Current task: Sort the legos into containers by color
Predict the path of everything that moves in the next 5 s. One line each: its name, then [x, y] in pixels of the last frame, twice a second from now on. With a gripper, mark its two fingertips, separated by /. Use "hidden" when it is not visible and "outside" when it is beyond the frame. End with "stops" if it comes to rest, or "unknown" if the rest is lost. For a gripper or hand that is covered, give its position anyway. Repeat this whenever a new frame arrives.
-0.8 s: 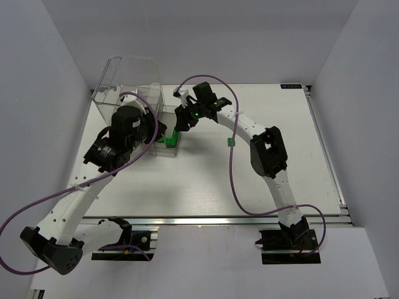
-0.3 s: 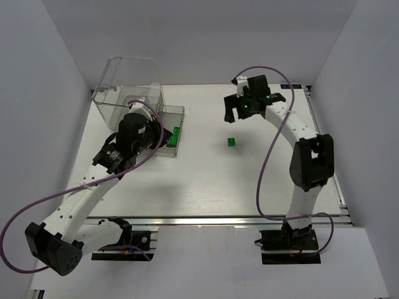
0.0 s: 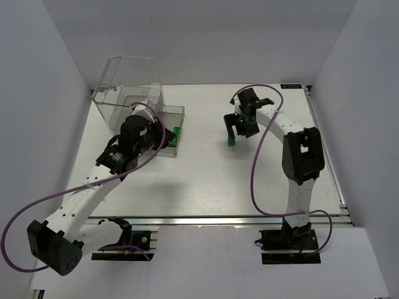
small green lego brick: [231, 142] [231, 142] hidden [171, 116] [168, 129] hidden hidden hidden hidden hidden hidden
clear plastic drawer tray: [169, 131] [169, 131] [169, 131] [169, 131] [169, 131] [169, 131] [169, 131] [169, 131] [163, 131] [156, 130] [151, 130]
long green lego brick: [175, 136] [175, 136] [175, 136] [175, 136] [175, 136] [175, 136] [175, 136] [175, 136] [169, 137] [161, 138] hidden
robot's left gripper: [175, 134]/[175, 134] [172, 139]/[172, 139] [170, 139]/[170, 139] [168, 137]/[168, 137] [166, 139]/[166, 139] [165, 142]/[177, 138] [172, 142]/[186, 138] [181, 136]/[197, 133] [186, 130]/[198, 130] [169, 131]/[174, 132] [158, 134]/[165, 135]
robot's right gripper: [230, 141]/[246, 137] [226, 145]/[240, 142] [222, 145]/[228, 143] [173, 112]/[177, 108] [170, 130]/[181, 119] [193, 113]/[206, 104] [214, 127]/[229, 118] [225, 131]/[235, 125] [235, 131]/[251, 123] stops

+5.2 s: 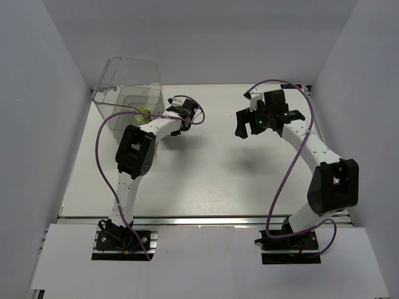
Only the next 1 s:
robot's left gripper: [161, 133]/[163, 133] [186, 132]/[203, 135] [185, 138]/[199, 141]

